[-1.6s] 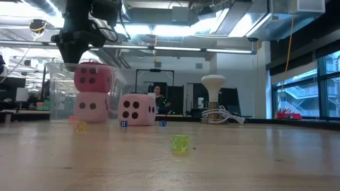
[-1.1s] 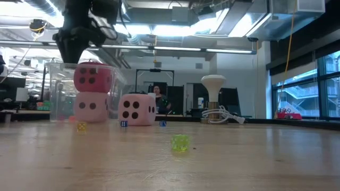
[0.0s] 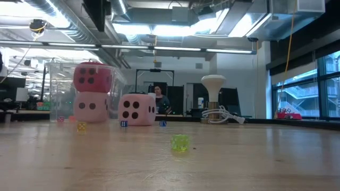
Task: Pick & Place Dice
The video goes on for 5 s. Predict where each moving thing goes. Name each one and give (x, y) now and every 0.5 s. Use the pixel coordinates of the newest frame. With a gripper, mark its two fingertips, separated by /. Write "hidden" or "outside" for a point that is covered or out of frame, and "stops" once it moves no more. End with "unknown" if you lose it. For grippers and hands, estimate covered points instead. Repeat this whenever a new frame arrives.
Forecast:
robot's left gripper: (104, 32)/(101, 25) (96, 64)/(87, 59) (87, 87)/(81, 85) (81, 106)/(75, 106) (90, 112)/(85, 114) (86, 119)/(81, 120) (84, 126)/(80, 127) (80, 127)/(77, 128) (76, 127)/(76, 127) (131, 85)/(131, 85) (168, 16)/(168, 15)

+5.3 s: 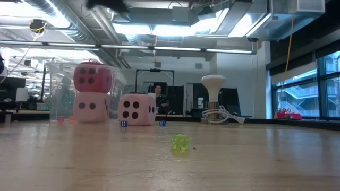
robot's left gripper: (124, 15)/(124, 14) (86, 46)/(87, 46) (87, 63)/(87, 63) (87, 66)/(87, 67) (87, 66)/(87, 67) (85, 66)/(89, 67) (87, 66)/(92, 67) (102, 45)/(104, 40) (99, 2)/outside outside outside

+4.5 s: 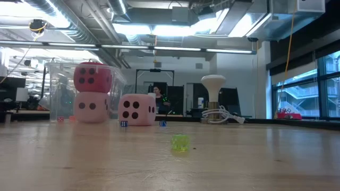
large orange foam die: hidden hidden hidden hidden hidden (54, 105) (57, 105) (59, 106) stops
robot's left gripper: outside outside outside outside outside outside (28, 67)/(27, 67) (43, 40)/(35, 36) (58, 52)/(34, 51) (72, 76)/(45, 95) (67, 100)/(36, 128)

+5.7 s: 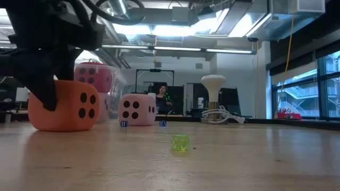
large orange foam die: (64, 106) (73, 95) (98, 56) (109, 28) (97, 39) (99, 58) (100, 64) hidden hidden hidden hidden
robot's left gripper: (61, 110)/(47, 123) (73, 90)/(63, 99) (96, 41)/(97, 41) (110, 6)/(110, 5) (97, 26)/(97, 26) (101, 47)/(101, 47) (97, 62)/(97, 62) (94, 74)/(94, 74) (91, 79)/(91, 79) (91, 77)/(91, 77) (91, 70)/(94, 73)

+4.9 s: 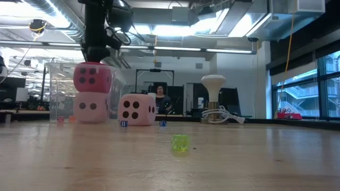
small blue die: (163, 124) (163, 124) (163, 124) (163, 124) (163, 124) (163, 124) (163, 124) (163, 124) (163, 124) (163, 124) (162, 116)
robot's left gripper: (92, 70)/(94, 73) (95, 52)/(100, 50) outside outside outside outside outside stops
robot's right gripper: outside outside (193, 13)/(197, 20) (169, 51)/(178, 58) (160, 87)/(172, 89) (158, 112)/(169, 111) (158, 118)/(169, 115) (159, 122)/(169, 120) (160, 127)/(168, 125) (164, 127)/(166, 127) (164, 121)/(166, 122)

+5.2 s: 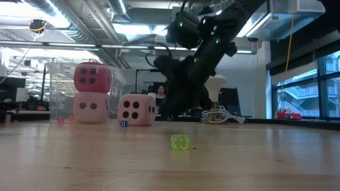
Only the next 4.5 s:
small blue die: (161, 110) (164, 61) hidden hidden hidden hidden hidden hidden hidden hidden
robot's right gripper: (164, 116)/(167, 117) (159, 76)/(161, 80) outside outside outside outside outside outside outside outside

